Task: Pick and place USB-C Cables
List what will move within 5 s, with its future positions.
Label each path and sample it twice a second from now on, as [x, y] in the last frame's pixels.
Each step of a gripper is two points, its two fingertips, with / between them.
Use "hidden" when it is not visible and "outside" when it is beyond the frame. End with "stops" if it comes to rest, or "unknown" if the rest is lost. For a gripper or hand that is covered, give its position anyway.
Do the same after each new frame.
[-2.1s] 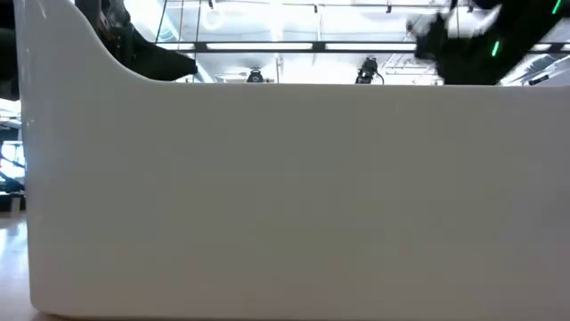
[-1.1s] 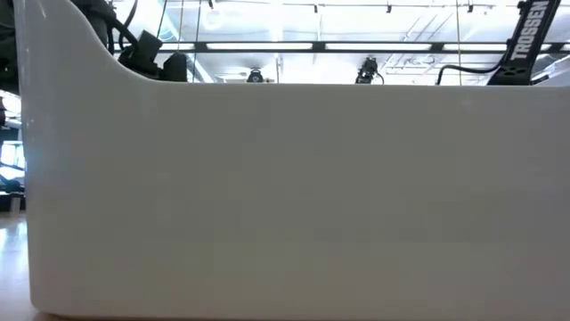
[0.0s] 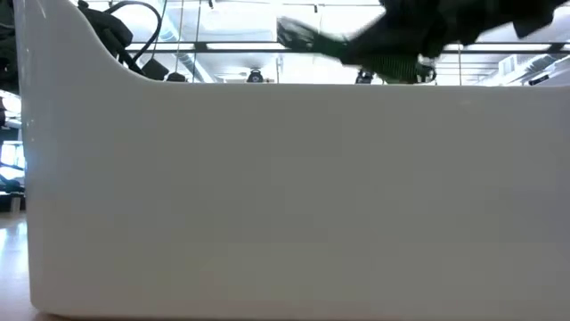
white plastic bin: [301, 189] [296, 186] [291, 183] [287, 180] stops
coiled black braided cable: [310, 39] [259, 47] [209, 56] hidden hidden hidden hidden hidden hidden hidden hidden
left gripper: [187, 147]/[174, 143] [178, 140]/[164, 135] [168, 132]/[155, 128] [165, 129]/[151, 125] [166, 131]/[156, 126] [191, 152]/[223, 147] [207, 187]/[238, 186] [213, 199]/[230, 199] [220, 183]/[225, 183] [223, 103]/[228, 102] [214, 29]/[219, 25]
right gripper: [319, 47]/[322, 41] [310, 67]/[314, 59] [302, 86]/[306, 77] [297, 91]/[328, 95] [404, 113]/[430, 113] [450, 134]/[472, 134] [430, 142]/[452, 142] [424, 143]/[446, 143] [431, 140]/[453, 140] [469, 127]/[491, 127] [492, 115]/[509, 115]

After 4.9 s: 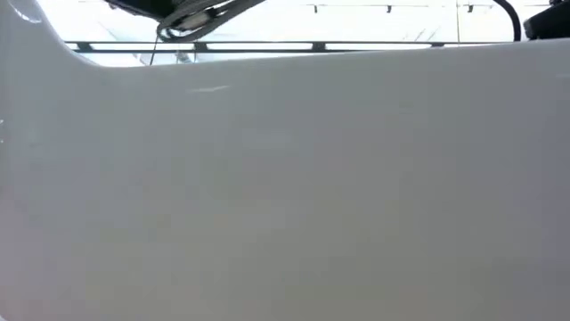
white plastic bin: [287, 180] [287, 180] [287, 180] [287, 180] [288, 181] [292, 183] [298, 186] [304, 189] stops
coiled black braided cable: [216, 11] [401, 37] hidden hidden hidden hidden hidden hidden hidden hidden hidden
left gripper: [207, 14]/[212, 11] [245, 89]/[249, 82] [217, 98]/[231, 91] [189, 108]/[212, 99] [174, 111]/[193, 104] [169, 111]/[178, 107] [169, 111]/[176, 107] [169, 111]/[174, 107] [151, 106]/[155, 102] [164, 96]/[164, 91] [170, 95]/[167, 90]
right gripper: [494, 116]/[512, 116] [481, 111]/[499, 111] [462, 106]/[478, 106] [444, 100]/[458, 100] [465, 102]/[476, 102] [500, 108]/[509, 107] [487, 111]/[494, 109] [473, 115]/[480, 111] [489, 113]/[494, 109] [480, 98]/[484, 93] [455, 83]/[459, 83]

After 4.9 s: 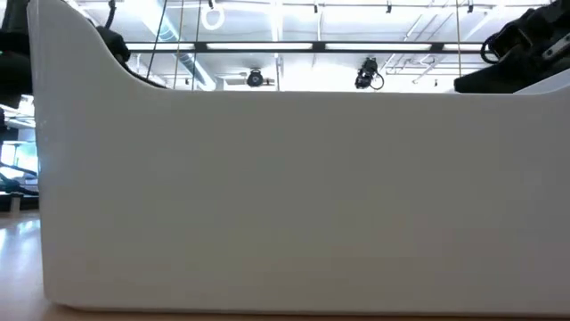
left gripper: [173, 96]/[169, 91] [160, 91]/[158, 86] [155, 86]/[152, 80] [155, 85]/[152, 80] [154, 85]/[151, 79] [154, 77]/[151, 72] [151, 69]/[149, 63] [136, 50]/[134, 45] stops
right gripper: [454, 87]/[457, 81] [459, 67]/[468, 92] [442, 86]/[444, 81] [442, 86]/[444, 81] [443, 86]/[444, 81] [444, 87]/[445, 82] [444, 86]/[445, 81] stops

